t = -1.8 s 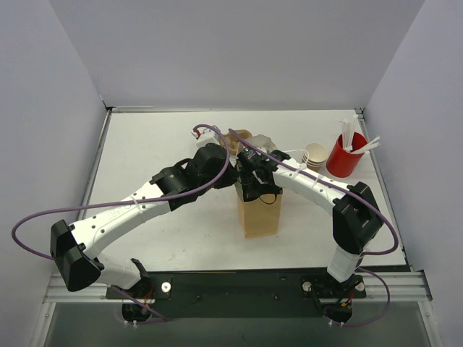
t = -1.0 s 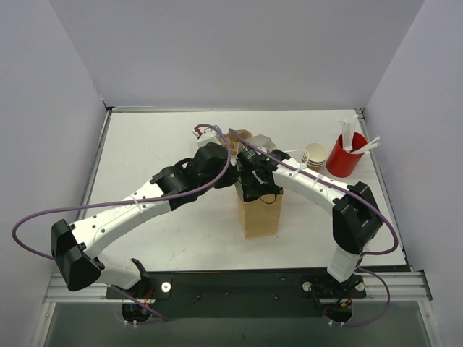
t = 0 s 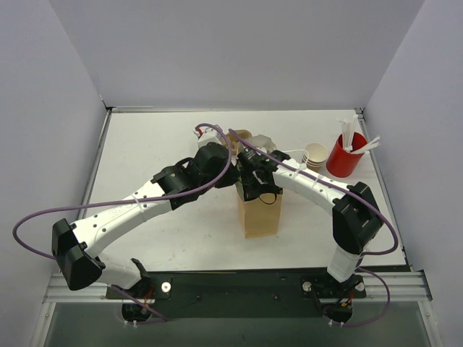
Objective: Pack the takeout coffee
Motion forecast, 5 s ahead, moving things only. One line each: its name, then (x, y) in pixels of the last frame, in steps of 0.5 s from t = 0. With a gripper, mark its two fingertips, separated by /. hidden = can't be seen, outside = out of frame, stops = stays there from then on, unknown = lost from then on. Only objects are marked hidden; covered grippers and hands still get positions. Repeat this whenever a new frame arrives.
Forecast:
robot's right gripper: (245, 200)/(263, 198) (245, 200)/(263, 198) (245, 200)/(262, 198) (245, 200)/(263, 198) (245, 201)/(265, 199) (246, 202)/(268, 201) (246, 203)/(269, 201) (248, 203)/(271, 201) stops

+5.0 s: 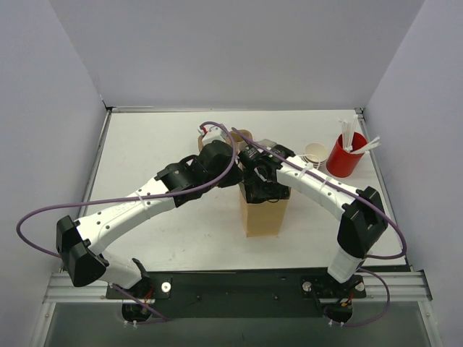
robot's right gripper: (249, 202)/(273, 200) (249, 204)/(273, 202) (249, 201)/(273, 199) (249, 200)/(273, 197) (250, 198)/(275, 196) (251, 198)/(275, 196) (250, 197)/(275, 194) (250, 197)/(275, 195) (252, 195)/(277, 193) stops

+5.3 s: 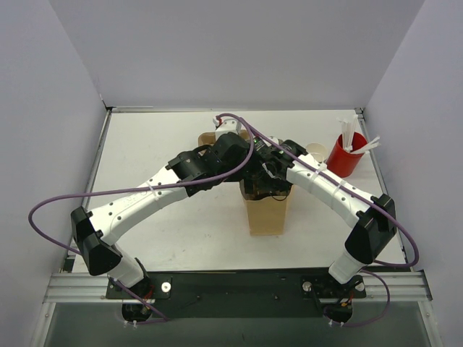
brown paper bag: (266, 189) (269, 190) (269, 192) (268, 192) (267, 192) (264, 190) (259, 187) (254, 185) stops
coffee cup with black lid: hidden (273, 202) (273, 205) (273, 205) (272, 205) (269, 204) (260, 202) (252, 200) stops
robot's left gripper: (241, 170)/(241, 170) (239, 172)/(239, 172) (238, 173)/(238, 173) (238, 173)/(238, 173) (239, 172)/(239, 172) (240, 171)/(240, 171) (237, 169)/(237, 169) (235, 166)/(235, 166) (233, 166)/(236, 166) (233, 161)/(241, 163) (227, 158)/(234, 159)
robot's right gripper: (251, 192)/(276, 191) (252, 188)/(277, 188) (251, 186)/(276, 186) (248, 180)/(272, 181) (250, 170)/(275, 173) (251, 150)/(275, 155) (274, 126)/(299, 135) (322, 123)/(345, 138) (338, 141)/(357, 154) (363, 134)/(376, 148) (365, 139)/(372, 148)

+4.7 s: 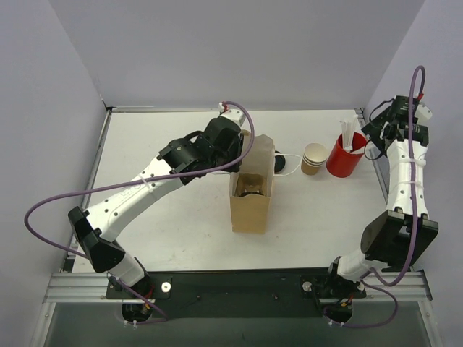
white wrapped straw: (360, 150) (359, 149) (358, 148) (358, 147) (361, 147) (367, 145) (343, 124) (291, 130) (266, 155) (254, 184) (252, 192)
robot's left gripper: (233, 160)/(241, 161) (225, 157)/(233, 158) (225, 155)/(233, 156) (223, 154)/(231, 155) (223, 154)/(231, 156) (224, 155)/(231, 156) (222, 153)/(229, 154) (211, 144)/(219, 144) (206, 143)/(213, 142) (204, 147)/(212, 147) (193, 151)/(219, 150)
robot's right gripper: (367, 134)/(377, 145) (362, 143)/(369, 152) (359, 153)/(361, 156) (361, 148)/(361, 148) (371, 132)/(371, 132) (382, 123)/(382, 123) (360, 123)/(360, 123) (310, 125)/(310, 125) (281, 155)/(281, 155) (260, 160)/(263, 160) (247, 152)/(275, 153)

